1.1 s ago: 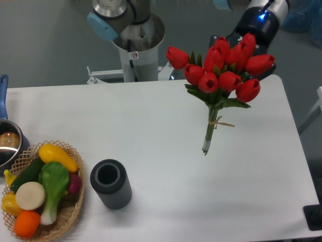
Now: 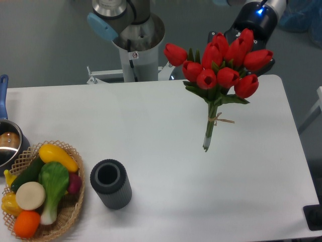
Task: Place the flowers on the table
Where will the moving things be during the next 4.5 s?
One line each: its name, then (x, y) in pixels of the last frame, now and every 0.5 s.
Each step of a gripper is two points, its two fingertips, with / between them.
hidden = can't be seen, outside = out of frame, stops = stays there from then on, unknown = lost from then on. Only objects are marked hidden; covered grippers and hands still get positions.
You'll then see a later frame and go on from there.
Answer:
red tulip bouquet: (220, 72) (220, 78) (224, 92) (207, 127) (195, 157) (191, 172) (190, 179) (187, 182) stops
gripper: (226, 92)/(211, 84) (228, 97)/(212, 90) (234, 106)/(219, 101) (220, 129)/(207, 126) (208, 154)/(196, 150) (204, 168)/(194, 164) (202, 173)/(192, 169) (199, 177)/(189, 173) (195, 180)/(186, 176) (200, 183)/(185, 177)

